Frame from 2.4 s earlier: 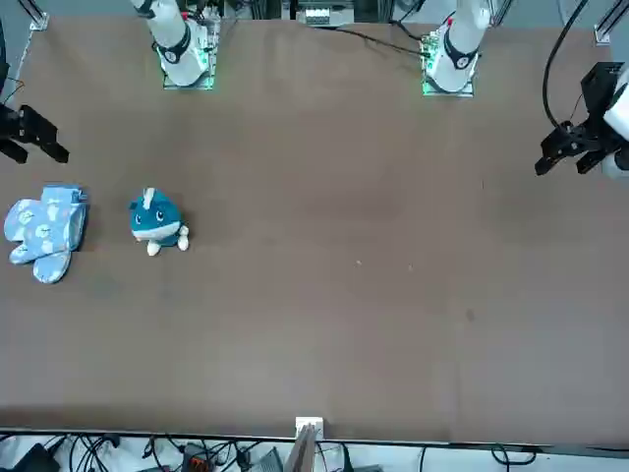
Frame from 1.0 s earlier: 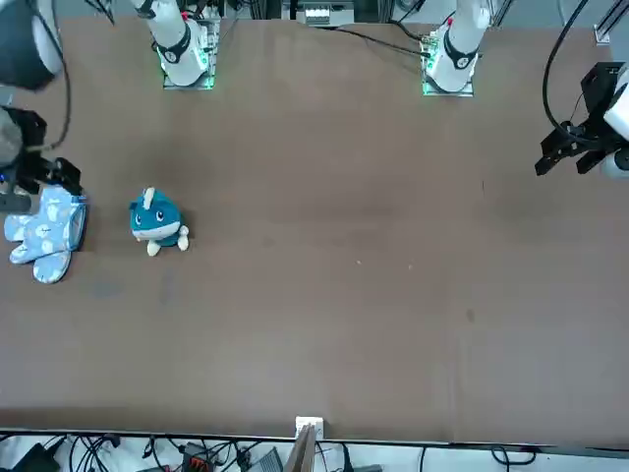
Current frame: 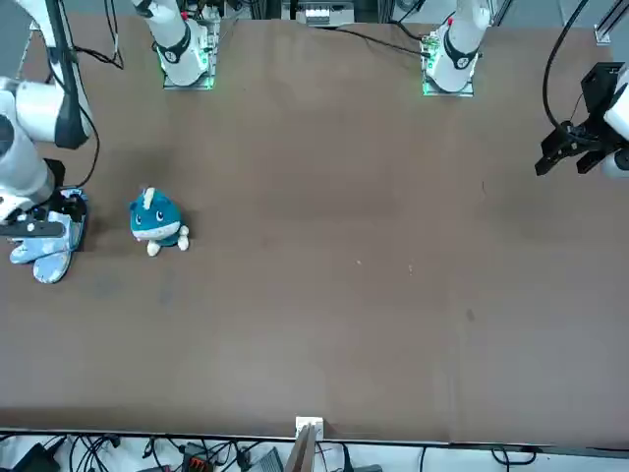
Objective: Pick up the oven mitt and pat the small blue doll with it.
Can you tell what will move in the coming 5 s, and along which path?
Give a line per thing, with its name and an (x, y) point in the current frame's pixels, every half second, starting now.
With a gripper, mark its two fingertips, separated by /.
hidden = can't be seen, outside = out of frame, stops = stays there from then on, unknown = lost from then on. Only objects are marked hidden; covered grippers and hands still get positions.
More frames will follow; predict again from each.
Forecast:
light blue patterned oven mitt: (43, 229) (43, 229) (43, 229) (43, 229) (43, 229) (43, 229) (43, 229) (41, 230) (36, 232) (26, 234) (26, 227)
left gripper: (83, 216)/(49, 216) (86, 218)/(57, 218) (89, 218)/(62, 219) (91, 220)/(65, 221) (92, 220)/(68, 221) (88, 220)/(73, 221) (84, 219)/(78, 220) (76, 220)/(73, 221) (66, 221)/(62, 221) (47, 215)/(43, 215) (39, 202)/(35, 203)

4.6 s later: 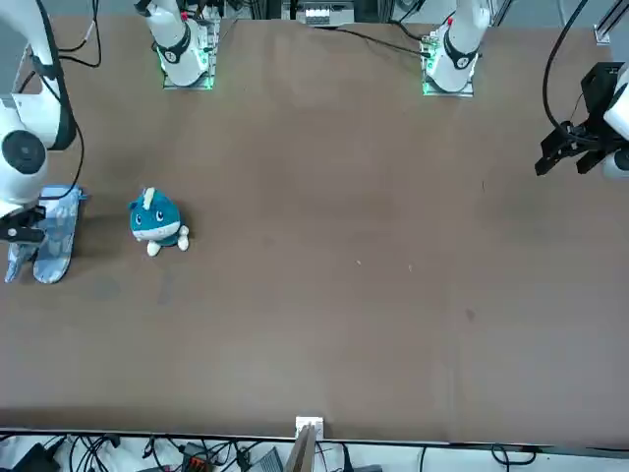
light blue patterned oven mitt: (24, 234) (27, 224) (51, 198) (78, 184) (95, 198) (95, 225) (95, 216) (104, 209) (114, 217) (101, 223) (102, 209)
left gripper: (42, 213)/(38, 213) (37, 199)/(33, 200) (40, 177)/(38, 180) (64, 167)/(62, 172) (88, 184)/(86, 188) (81, 210)/(79, 215) (82, 205)/(80, 210) (94, 205)/(92, 210) (105, 215)/(103, 220) (90, 220)/(88, 225) (89, 207)/(87, 212)

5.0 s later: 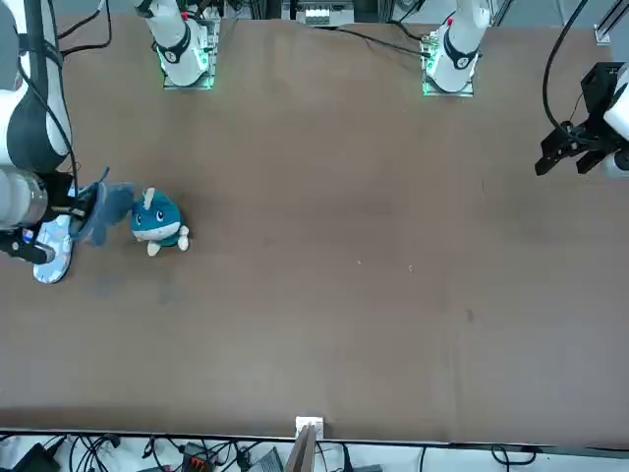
light blue patterned oven mitt: (102, 209) (105, 220) (107, 230) (78, 232) (48, 218) (7, 213) (1, 214) (7, 221) (21, 223) (34, 223) (43, 224)
left gripper: (89, 207)/(87, 212) (93, 217)/(91, 222) (96, 227)/(94, 232) (65, 226)/(63, 231) (45, 215)/(43, 220) outside outside outside (46, 210)/(43, 213) (67, 214)/(64, 217) (81, 214)/(77, 219)

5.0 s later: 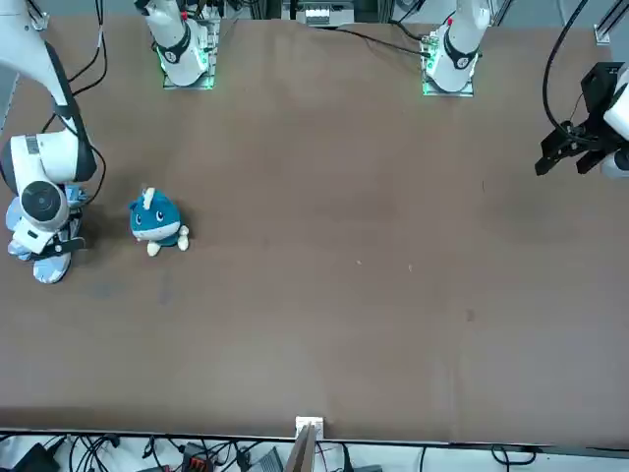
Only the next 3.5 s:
left gripper: (81, 214)/(77, 219) (97, 224)/(74, 231) (97, 231)/(71, 236) (91, 229)/(59, 229) (81, 216)/(43, 214) (68, 201)/(27, 199) (66, 186)/(24, 185) (70, 171)/(27, 169)

